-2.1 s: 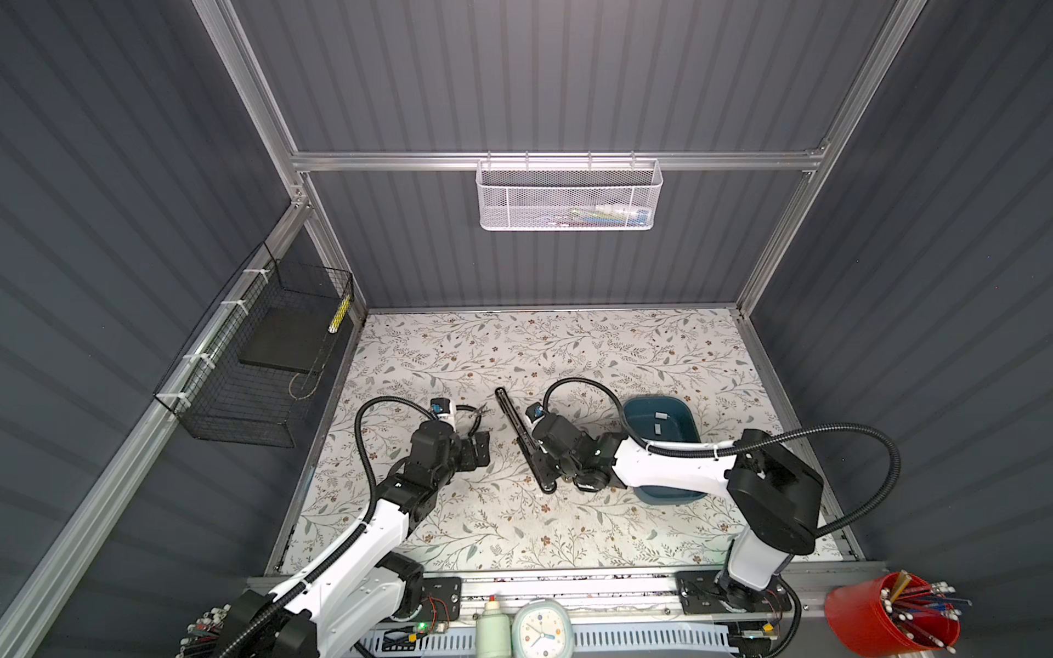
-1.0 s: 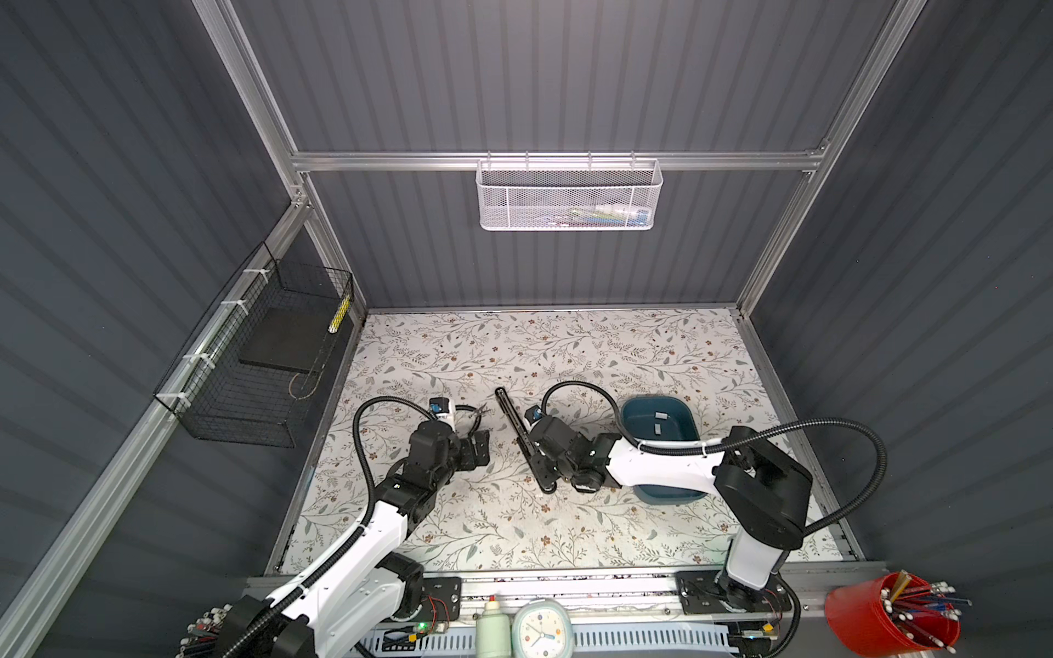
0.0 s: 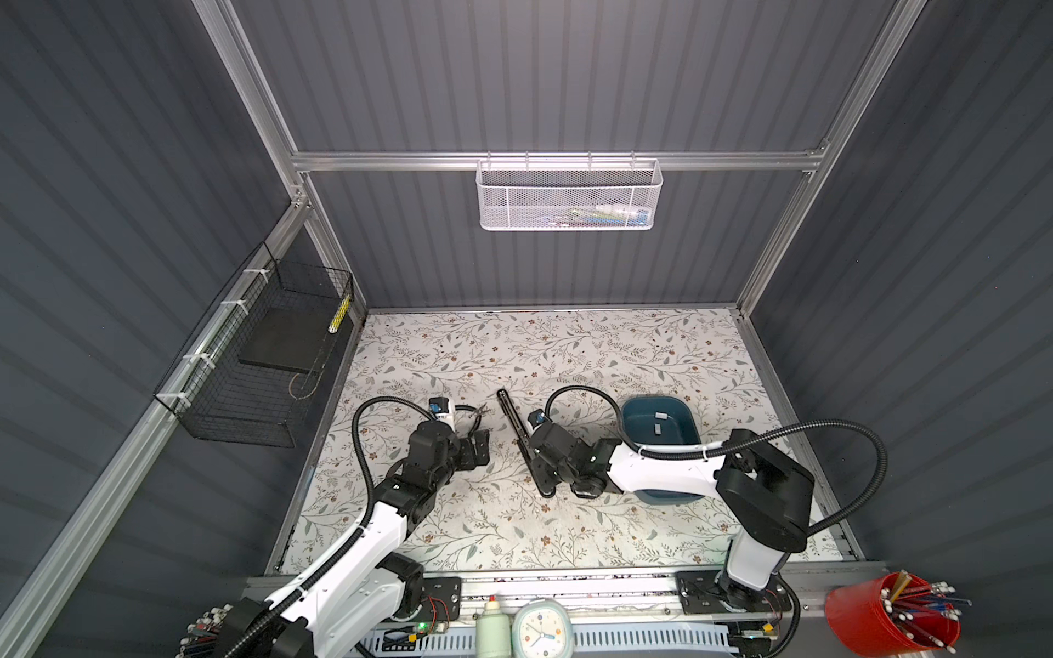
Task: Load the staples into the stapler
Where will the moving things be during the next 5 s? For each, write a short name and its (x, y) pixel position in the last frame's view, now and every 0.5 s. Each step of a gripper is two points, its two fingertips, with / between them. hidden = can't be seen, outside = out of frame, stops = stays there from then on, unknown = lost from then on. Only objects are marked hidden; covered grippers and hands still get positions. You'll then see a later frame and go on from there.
robot's right gripper: (536, 464)/(540, 462) (539, 466)/(543, 464) (541, 466)/(545, 464) (535, 462)/(539, 460) (536, 464)/(540, 462) (537, 464)/(540, 462) (538, 466)/(541, 464) (537, 466)/(541, 464) (537, 473)/(545, 469) (539, 484)/(555, 476) (542, 489)/(549, 486)

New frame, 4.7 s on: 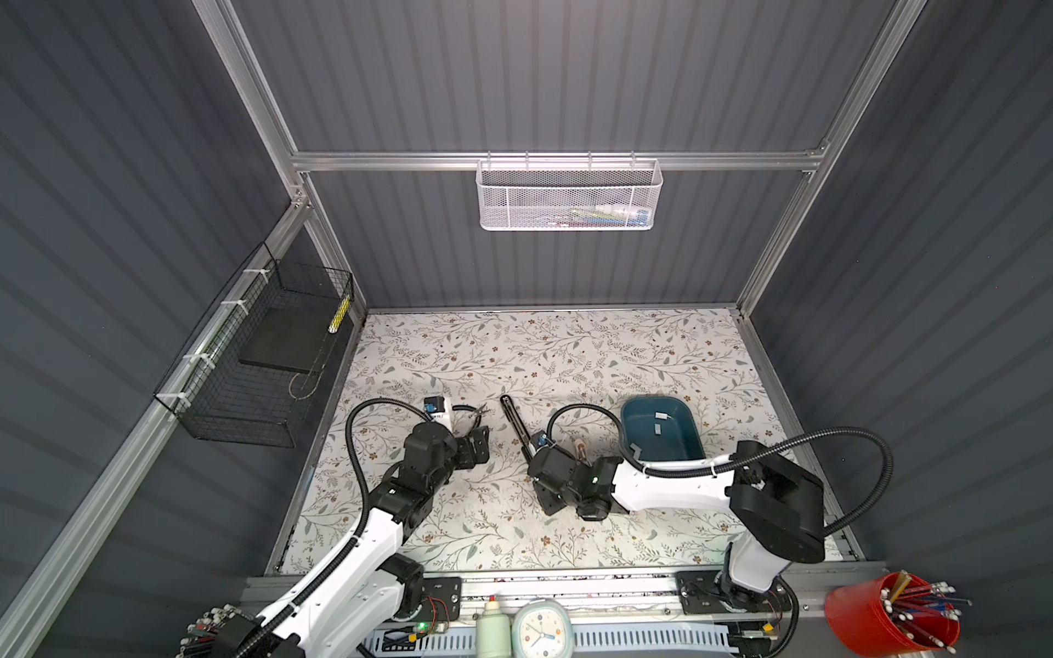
black stapler: (528, 451) (523, 452) (522, 454) (522, 455) (522, 457) (522, 461) (524, 464) (527, 468) (531, 477) (537, 484) (541, 490)
robot's left gripper: (446, 433)/(486, 429) (446, 440)/(482, 426) (476, 451)/(507, 435) (491, 436)/(518, 419) (505, 415)/(527, 399) (502, 408)/(522, 398) (508, 410)/(529, 404) (507, 409)/(529, 404) (519, 419)/(545, 423) (520, 434)/(551, 446) (518, 438)/(552, 457)

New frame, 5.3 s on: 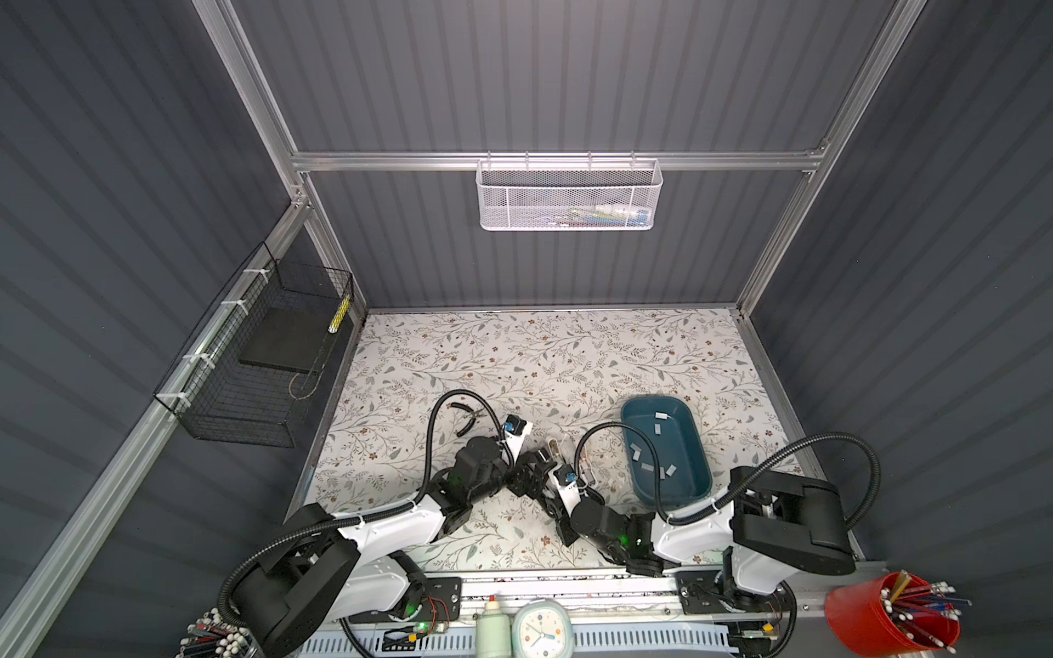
robot's left gripper: (522, 442)/(554, 463) (526, 456)/(553, 485) (521, 449)/(550, 478) (505, 443)/(539, 462) (506, 447)/(538, 464) (513, 454)/(542, 470) (513, 456)/(543, 472) (510, 452)/(541, 467) (505, 446)/(538, 461) (512, 455)/(544, 470) (518, 452)/(549, 468)
robot's right gripper: (547, 500)/(552, 496) (547, 500)/(551, 496) (548, 499)/(553, 495) (542, 498)/(558, 485) (539, 487)/(548, 481) (540, 488)/(545, 485) (538, 494)/(542, 491) (549, 504)/(559, 497) (560, 492)/(577, 482) (563, 478)/(571, 473) (558, 477)/(563, 476)

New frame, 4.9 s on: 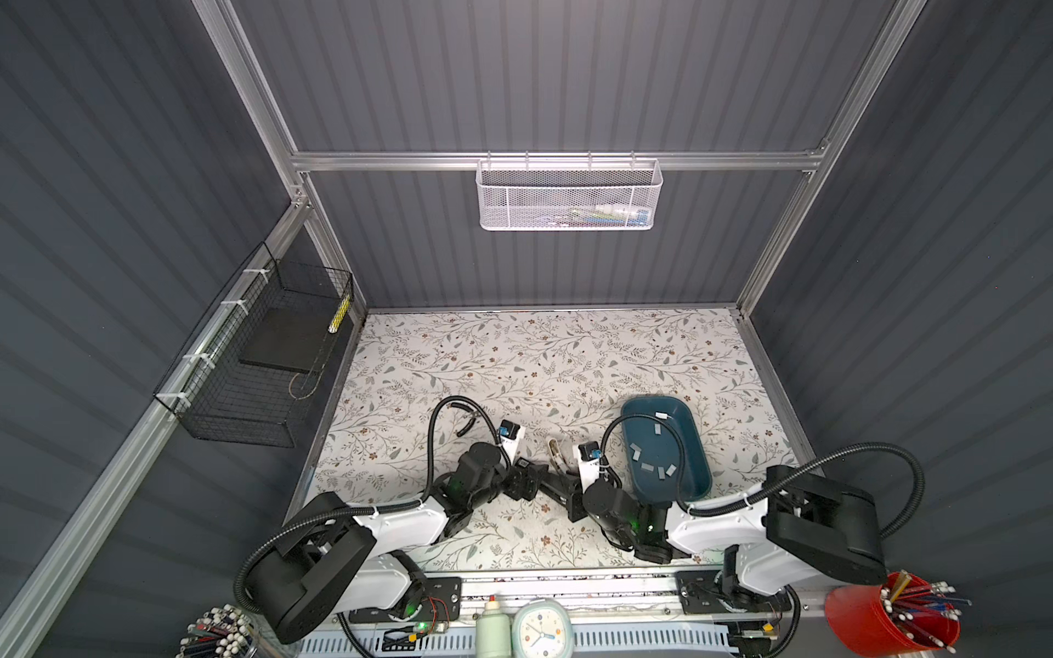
black stapler: (551, 484) (551, 484) (548, 484) (545, 489) (539, 488) (535, 487) (533, 487) (533, 487) (531, 483) stops
robot's left gripper: (516, 452)/(548, 468) (517, 452)/(548, 468) (517, 451)/(548, 463) (513, 453)/(545, 465) (509, 430)/(547, 441) (501, 429)/(540, 439) (496, 438)/(535, 447) (502, 453)/(537, 463) (500, 450)/(536, 459) (490, 440)/(529, 447) (458, 431)/(500, 429)
robot's right gripper: (560, 478)/(566, 475) (554, 478)/(560, 476) (552, 475)/(557, 474) (543, 483)/(549, 482) (540, 484)/(557, 477) (536, 495)/(555, 485) (531, 491)/(543, 483) stops

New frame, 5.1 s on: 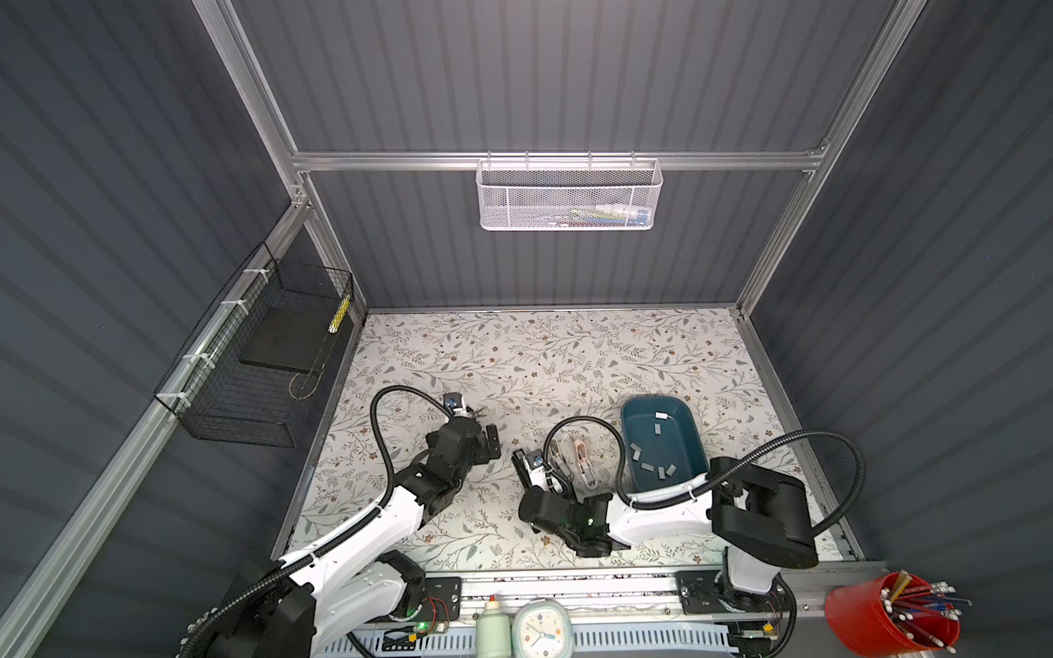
black stapler: (526, 479) (512, 459) stops
robot's left gripper: (452, 432)/(494, 428) (451, 429)/(494, 425) (481, 414)/(522, 415) (502, 413)/(540, 418) (509, 415)/(546, 421) (511, 415)/(548, 422) (502, 415)/(538, 421) (510, 422)/(543, 431) (524, 430)/(556, 444) stops
robot's right gripper: (525, 492)/(540, 484) (505, 464)/(520, 460) (539, 478)/(562, 469) (549, 493)/(570, 483) (552, 487)/(575, 478) (550, 475)/(571, 468) (546, 483)/(564, 475) (553, 480)/(564, 475) (553, 480)/(564, 475) (560, 475)/(574, 469) (558, 460)/(565, 457)

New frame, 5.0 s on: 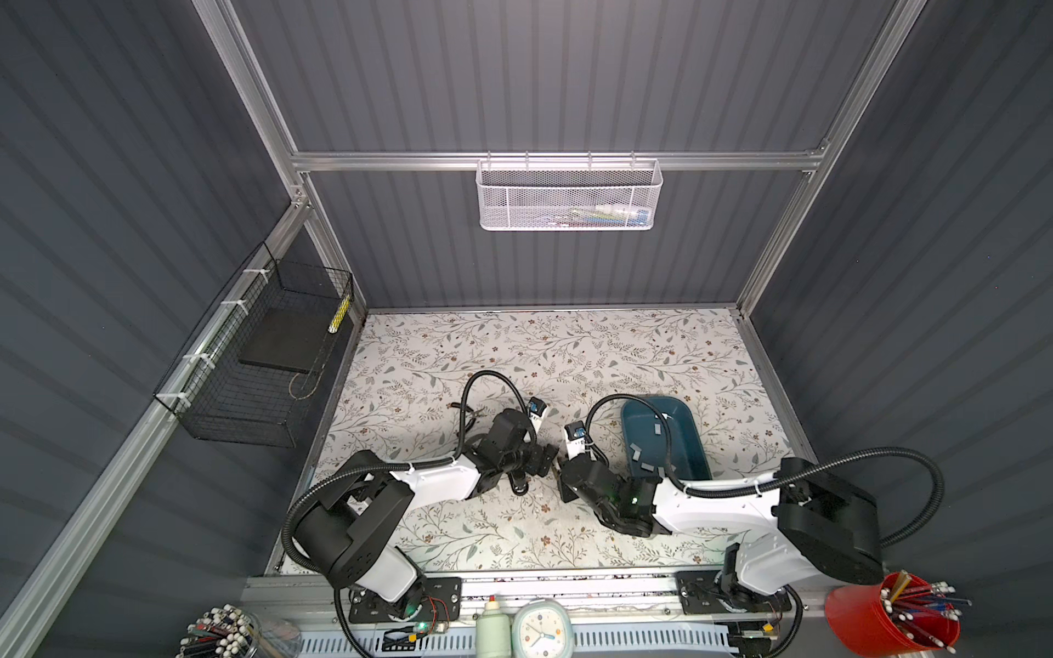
robot's left gripper: (529, 435)/(558, 451) (530, 437)/(557, 452) (529, 436)/(555, 451) (523, 426)/(553, 440) (530, 412)/(561, 425) (534, 414)/(565, 427) (538, 419)/(568, 434) (549, 418)/(577, 434) (553, 437)/(579, 456) (542, 431)/(570, 449) (557, 412)/(585, 429)
robot's right gripper: (558, 460)/(565, 457) (557, 465)/(562, 463) (552, 464)/(555, 463) (555, 454)/(570, 449) (579, 486)/(601, 477) (580, 487)/(597, 480) (580, 484)/(593, 479) stops

